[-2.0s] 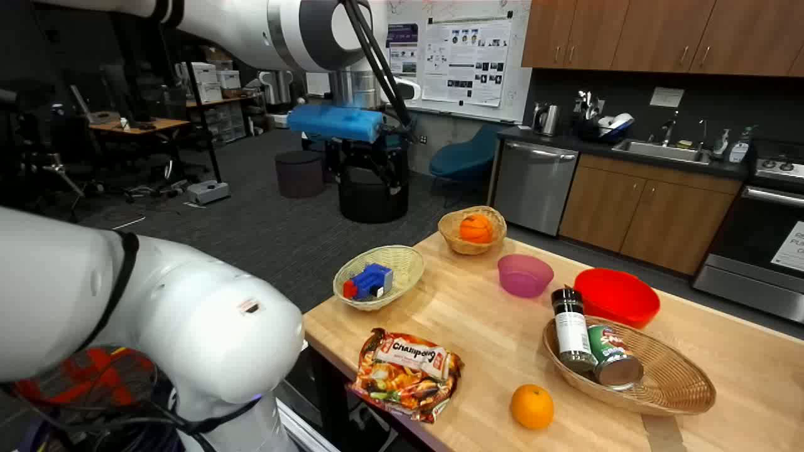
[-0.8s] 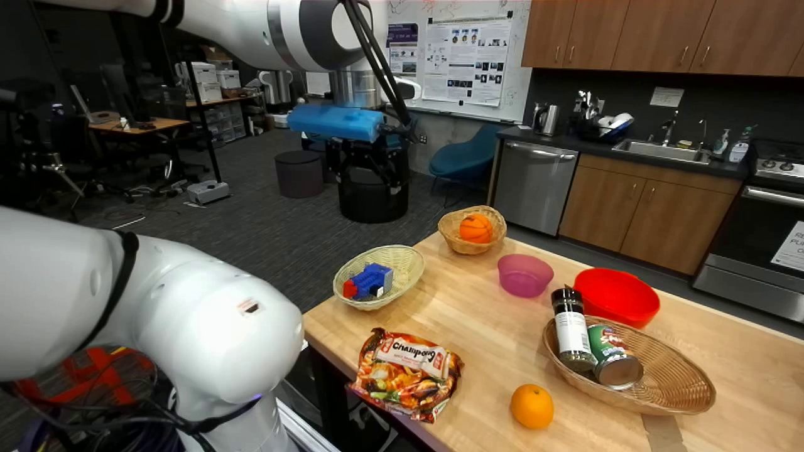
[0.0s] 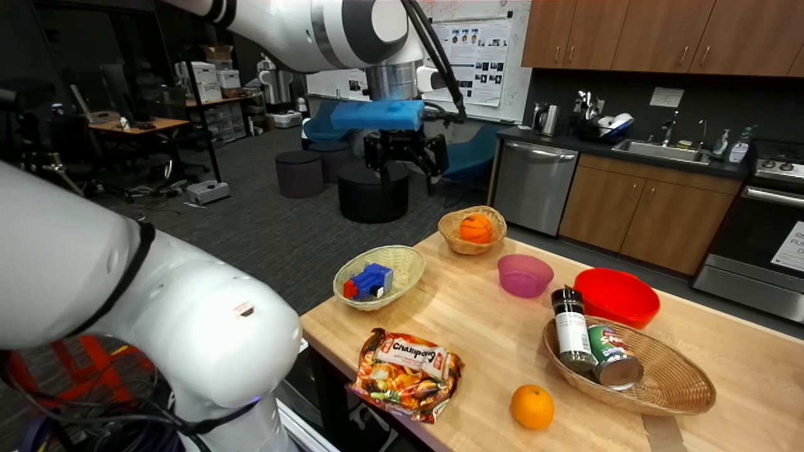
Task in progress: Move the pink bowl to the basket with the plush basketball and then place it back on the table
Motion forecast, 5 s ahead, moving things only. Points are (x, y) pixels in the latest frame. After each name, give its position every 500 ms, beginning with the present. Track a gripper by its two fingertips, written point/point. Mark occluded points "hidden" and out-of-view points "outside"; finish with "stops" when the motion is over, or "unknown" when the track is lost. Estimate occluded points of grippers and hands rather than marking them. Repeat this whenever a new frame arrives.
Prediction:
gripper: (432, 195)/(391, 191) (483, 176)/(440, 175) (533, 193)/(486, 193) (517, 183)/(475, 182) (503, 202)/(464, 197) (507, 234)/(467, 224) (503, 240)/(464, 229) (516, 237)/(478, 228) (515, 236)/(478, 228) (510, 246)/(472, 239) (509, 244)/(470, 238)

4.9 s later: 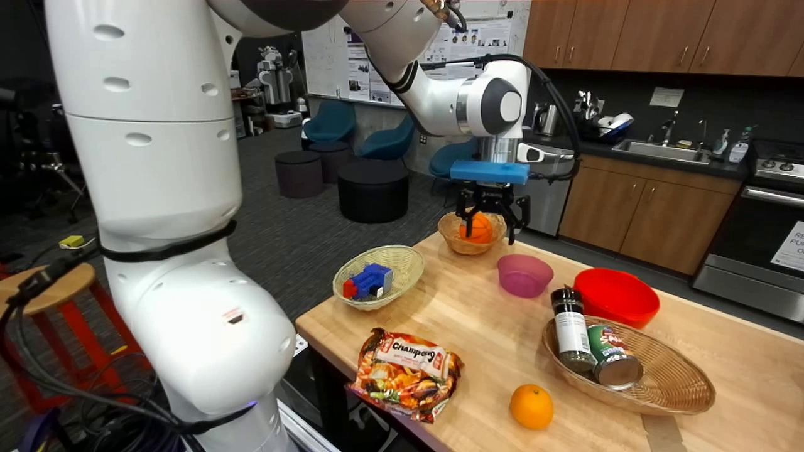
pink bowl: (525, 275) (525, 275) (525, 275) (533, 277) (541, 278) (549, 278) (562, 273) (580, 266) (598, 258) (594, 248) (582, 237)
red bowl: (616, 299) (616, 299) (616, 299) (616, 299) (616, 299) (617, 300) (619, 300) (621, 301) (623, 301) (629, 303) (636, 305)
gripper: (509, 245)/(470, 238) (509, 244)/(470, 238) (509, 247)/(470, 240) (518, 272)/(479, 265) (537, 277)/(508, 275) (528, 277)/(522, 276) (532, 270)/(530, 270) (554, 255)/(552, 255) (569, 252)/(567, 252) (576, 270)/(574, 270) (564, 255)/(563, 255)

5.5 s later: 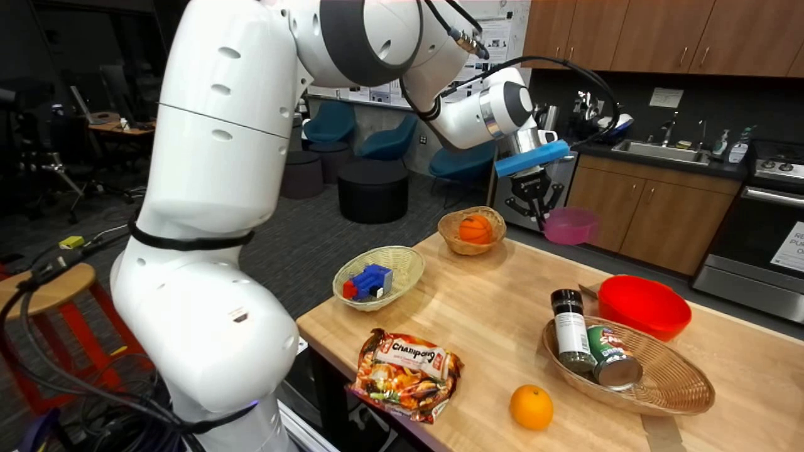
pink bowl: (570, 226) (544, 209) (519, 198) (502, 199) (492, 206) (489, 206) (489, 200) (485, 202) (479, 208) (484, 211) (496, 213)
gripper: (545, 230)/(544, 230) (518, 212)/(517, 212) (499, 198)/(498, 199) (478, 206)/(477, 206) (469, 210)/(467, 211) (468, 208)/(467, 209) (469, 200)/(468, 200) (464, 202)/(462, 202) (458, 210)/(456, 211) (462, 211)/(460, 211) (476, 216)/(475, 216)

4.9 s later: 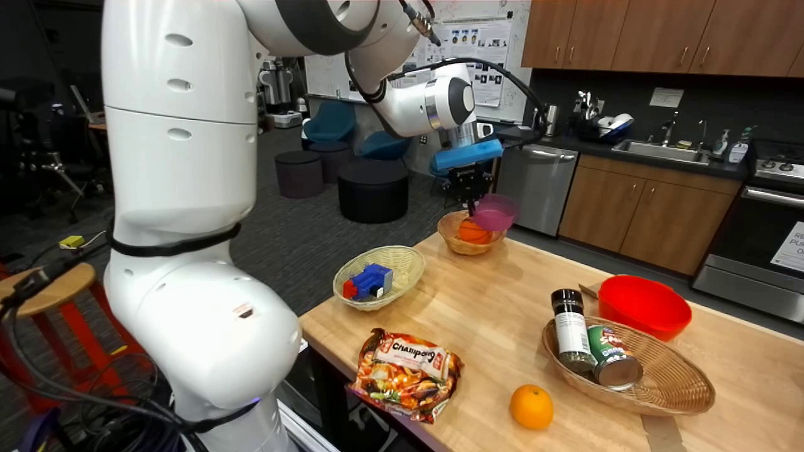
pink bowl: (494, 212) (491, 210) (473, 212) (464, 216) (462, 221) (466, 226) stops
gripper: (474, 215)/(472, 215) (471, 214)/(470, 214) (454, 212)/(453, 212) (439, 221)/(438, 221) (447, 221)/(435, 222) (451, 220)/(431, 222) (470, 216)/(434, 219) (487, 215)/(450, 218) (490, 223)/(453, 221) (480, 248)/(444, 243) (478, 253)/(442, 247)

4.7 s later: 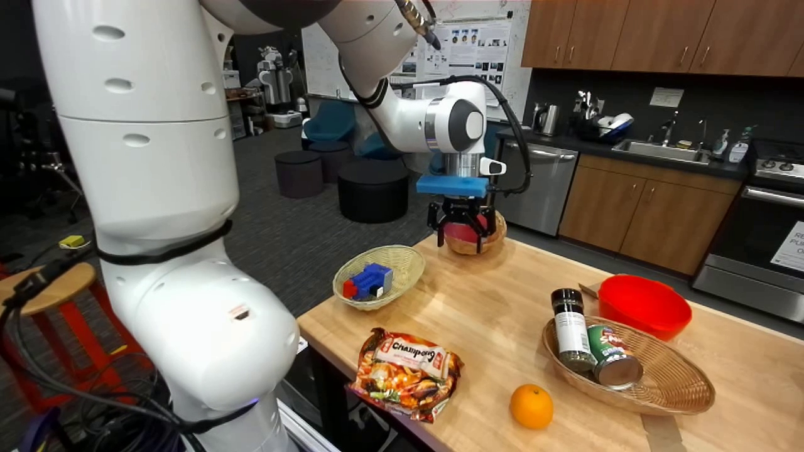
gripper: (478, 253)/(442, 247) (478, 253)/(442, 247) (478, 253)/(442, 247) (482, 258)/(446, 252) (511, 230)/(473, 228) (493, 207)/(457, 207) (475, 206)/(442, 203) (471, 203)/(441, 197) (460, 216)/(432, 208) (445, 223)/(422, 210) (452, 219)/(434, 205)

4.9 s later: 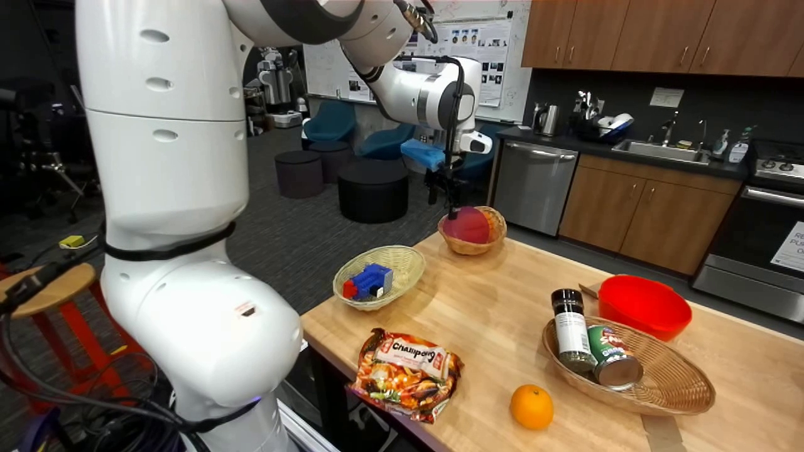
pink bowl: (466, 226) (466, 226) (466, 226) (471, 227) (478, 226) (492, 216) (499, 216) (484, 243) (469, 268) (486, 278) (501, 286)
gripper: (451, 219)/(432, 205) (456, 223)/(439, 210) (464, 225)/(448, 212) (463, 223)/(456, 217) (463, 220)/(462, 220) (476, 214)/(475, 214) (486, 206)/(485, 206) (469, 236)/(468, 236) (450, 263)/(449, 263) (466, 271)/(465, 270) (483, 278)/(482, 278)

